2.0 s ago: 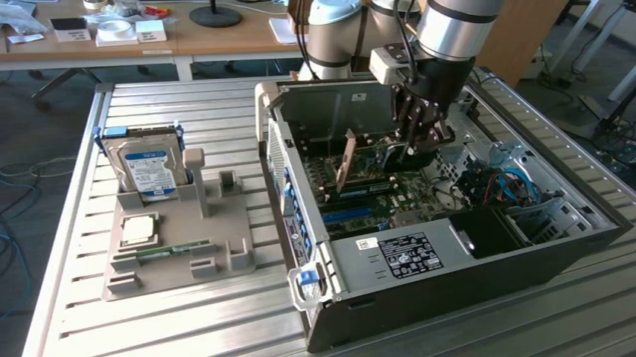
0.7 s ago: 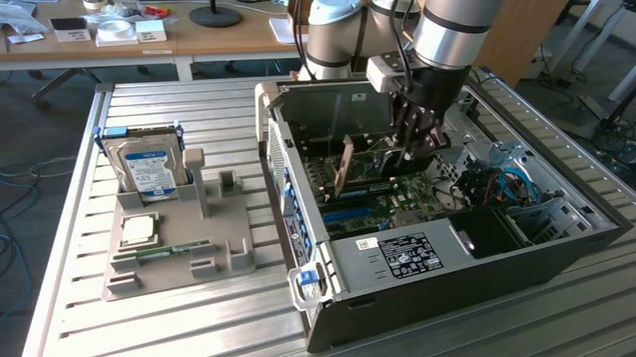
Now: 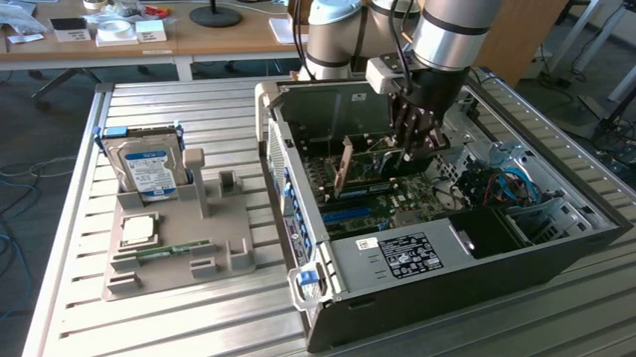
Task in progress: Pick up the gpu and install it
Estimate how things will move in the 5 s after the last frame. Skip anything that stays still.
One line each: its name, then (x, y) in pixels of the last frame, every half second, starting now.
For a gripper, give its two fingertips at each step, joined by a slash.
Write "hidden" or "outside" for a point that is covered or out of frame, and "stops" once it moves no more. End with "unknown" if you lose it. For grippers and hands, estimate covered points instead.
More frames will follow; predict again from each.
graphics card with metal bracket: (385, 166) (383, 168) (383, 170) (382, 170) (380, 170) (378, 172) (377, 174) (375, 176) (374, 178) (371, 180) (369, 180)
gripper: (397, 158)/(402, 166) (396, 161)/(401, 169) (395, 163)/(400, 171) (395, 163)/(400, 171) (392, 164)/(397, 171) (392, 165)/(397, 173) (390, 169)/(395, 176) (389, 170)/(393, 178) (387, 172)/(392, 179) (384, 173)/(389, 180) (382, 174)/(386, 181)

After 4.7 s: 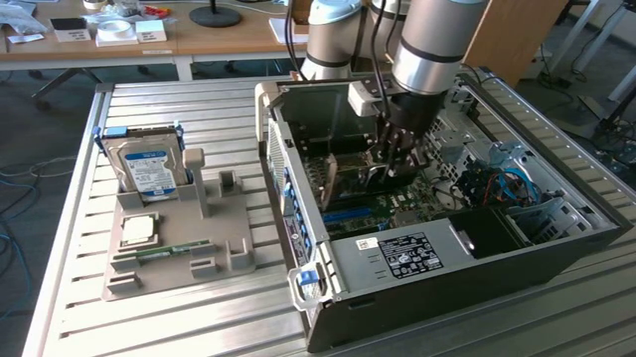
graphics card with metal bracket: (370, 180) (368, 180) (367, 181) (365, 181) (364, 183) (363, 184) (362, 185) (360, 186) (359, 187) stops
gripper: (383, 173)/(388, 181) (381, 174)/(386, 181) (381, 174)/(385, 182) (379, 174)/(383, 182) (377, 175)/(382, 183) (376, 177)/(381, 185) (375, 178)/(380, 186) (374, 180)/(379, 188) (373, 181)/(377, 188) stops

